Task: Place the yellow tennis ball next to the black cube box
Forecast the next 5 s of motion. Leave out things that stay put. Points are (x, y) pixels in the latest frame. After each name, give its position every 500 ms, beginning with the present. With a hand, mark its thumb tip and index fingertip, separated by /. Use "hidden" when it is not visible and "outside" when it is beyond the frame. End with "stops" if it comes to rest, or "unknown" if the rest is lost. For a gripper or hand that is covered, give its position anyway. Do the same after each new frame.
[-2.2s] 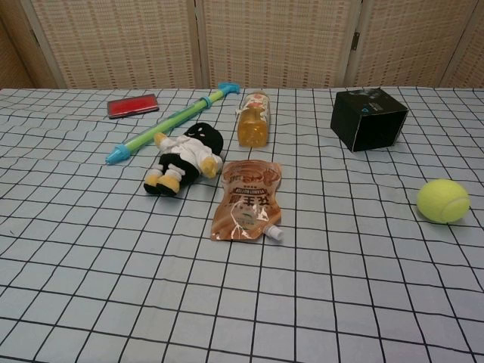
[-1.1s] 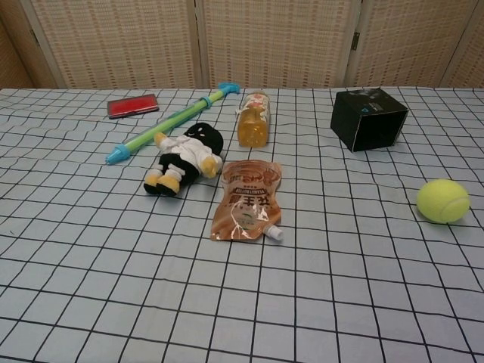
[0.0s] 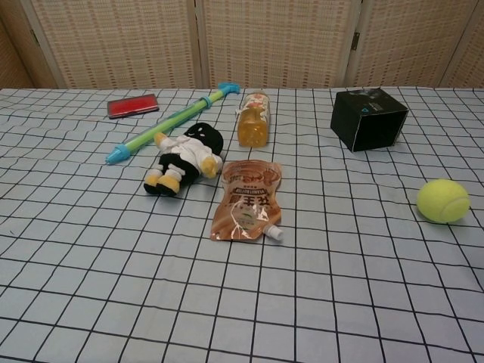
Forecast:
yellow tennis ball: (443, 201) (443, 201) (443, 201) (443, 201) (443, 201) (440, 199) (436, 193) (432, 184) (425, 176) (418, 168) (408, 163)
five-fingered robot hand: outside (479, 224)/(482, 214) (467, 234)/(477, 230) (467, 235)/(477, 231) (458, 227)/(471, 229) (448, 222)/(463, 225) (439, 212)/(456, 217) (433, 202)/(450, 207) (429, 198)/(445, 203) (423, 189)/(438, 192) (417, 183)/(432, 187)

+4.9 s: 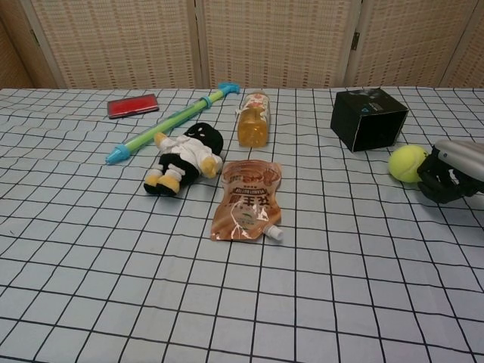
yellow tennis ball: (409, 163) (403, 160) (397, 155) (393, 149) (389, 144) (389, 142) (387, 140) (387, 137) (387, 135) (387, 133) hidden
five-fingered robot hand: (419, 184)/(434, 188) (410, 181)/(425, 185) (402, 175)/(417, 178) (397, 167)/(411, 170) (395, 157)/(409, 162) (392, 155)/(404, 158) (387, 167)/(394, 159) (389, 172)/(394, 155) (393, 172)/(398, 153) (396, 173)/(400, 152) (389, 180)/(384, 125)

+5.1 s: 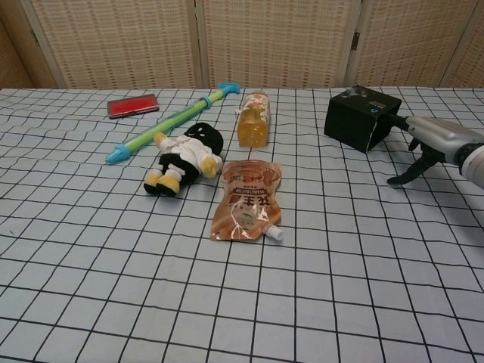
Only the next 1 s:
five-fingered robot hand: (387, 181)/(380, 119) (389, 179)/(377, 117) (431, 170)/(419, 113)

